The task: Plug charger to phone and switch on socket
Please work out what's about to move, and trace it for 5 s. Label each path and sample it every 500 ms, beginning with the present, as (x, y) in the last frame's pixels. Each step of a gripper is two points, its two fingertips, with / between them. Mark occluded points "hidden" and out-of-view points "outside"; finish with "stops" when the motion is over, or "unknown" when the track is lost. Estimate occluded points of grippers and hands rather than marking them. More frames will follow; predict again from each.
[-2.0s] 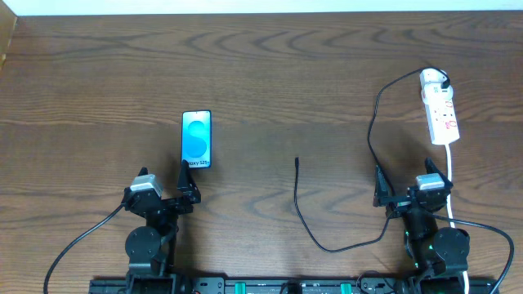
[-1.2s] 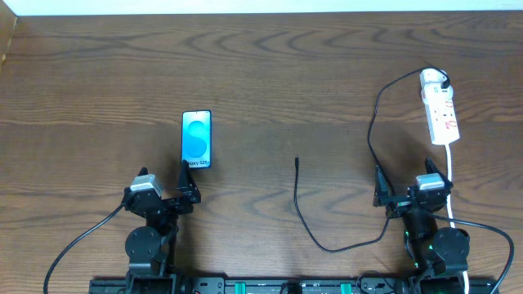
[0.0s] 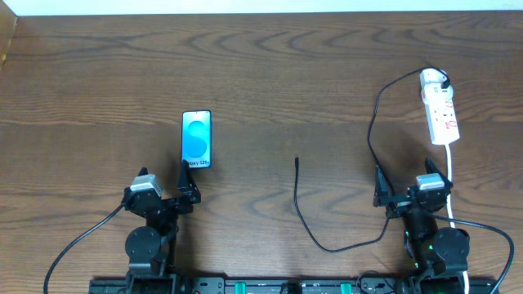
robot's left gripper: (148, 168)/(185, 163) (148, 168)/(185, 163) (148, 168)/(185, 163) (148, 168)/(185, 163) (148, 168)/(186, 163) (159, 167)/(175, 165) (147, 168)/(188, 163) (138, 159)/(183, 156) (129, 122)/(178, 120) (140, 96)/(186, 94) (164, 121)/(202, 117)

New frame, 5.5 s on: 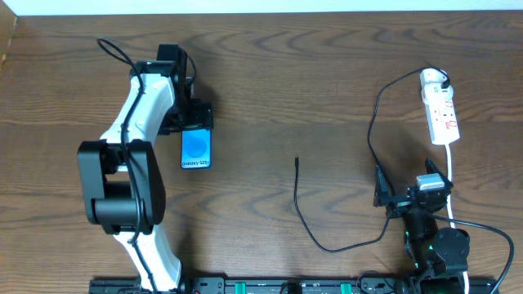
robot's left gripper: (171, 132)/(207, 128) (174, 131)/(209, 128) (175, 140)/(210, 137) (176, 139)/(210, 136) (182, 141)/(217, 140) (179, 142)/(214, 140) (179, 143)/(214, 140) (182, 141)/(212, 139) stops

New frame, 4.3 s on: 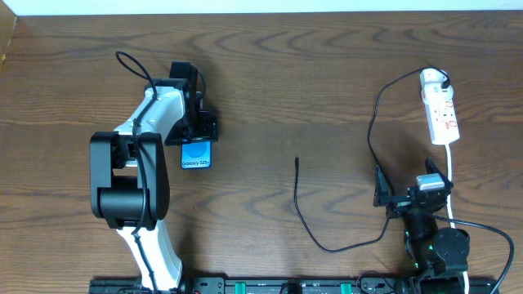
blue-screen smartphone: (196, 140) (196, 140) (196, 140) (196, 140) (196, 140) (196, 140) (195, 136) (195, 134) (198, 131) (235, 114) (250, 110)
robot's left gripper: (182, 142)/(212, 140) (182, 144)/(212, 142) (184, 143)/(211, 142) (185, 143)/(210, 142) (185, 143)/(210, 142) (185, 143)/(210, 141) (183, 138)/(208, 137) (183, 137)/(208, 136) (188, 133)/(213, 131) (227, 120)/(247, 111) (251, 116)/(260, 92)

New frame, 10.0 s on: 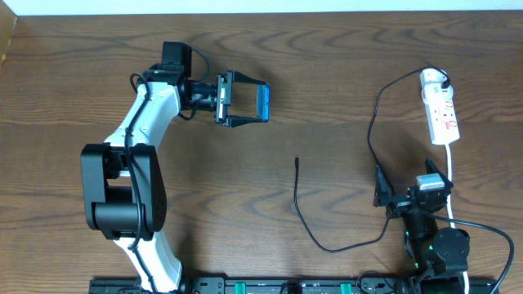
blue-screen smartphone: (262, 103) (262, 103) (260, 103) (258, 104) (257, 104) (257, 104) (257, 104) (254, 104) (250, 103) (252, 99) (259, 91)
robot's left gripper: (262, 116)/(264, 85) (262, 116)/(264, 85) (257, 114)/(261, 85) (256, 113)/(261, 85) (256, 113)/(261, 85) (256, 113)/(261, 85) (256, 113)/(261, 85) (253, 114)/(259, 86) (248, 116)/(252, 88) (247, 111)/(253, 83) (254, 104)/(259, 75)
robot's right gripper: (377, 168)/(423, 160) (377, 168)/(423, 160) (377, 168)/(423, 160) (378, 167)/(424, 160) (378, 164)/(425, 156) (387, 152)/(439, 141) (366, 94)/(414, 73) (318, 72)/(334, 41) (296, 76)/(307, 59) (281, 81)/(302, 80) (259, 102)/(283, 98)

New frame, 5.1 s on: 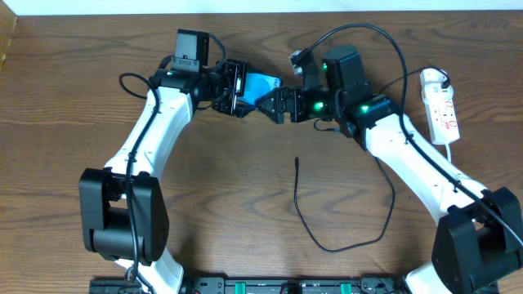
blue-screen smartphone: (260, 90) (268, 93) (274, 96) (276, 98) (279, 99) (292, 92) (311, 78) (318, 67) (309, 60) (299, 53) (292, 49)
robot's left gripper: (257, 103)/(261, 74) (264, 105)/(268, 75) (275, 110)/(281, 80) (277, 110)/(282, 81) (280, 112)/(287, 83) (281, 93)/(281, 91) (269, 84)/(269, 79) (265, 79)/(270, 43) (265, 54)/(271, 19) (277, 55)/(282, 19) (274, 42)/(275, 29)
robot's right gripper: (257, 104)/(282, 100) (261, 101)/(286, 97) (267, 99)/(288, 96) (276, 97)/(288, 96) (274, 100)/(284, 99) (283, 101)/(283, 101) (303, 88)/(303, 88) (335, 49)/(335, 49) (322, 42)/(322, 42) (299, 45)/(299, 45) (294, 48)/(294, 48)

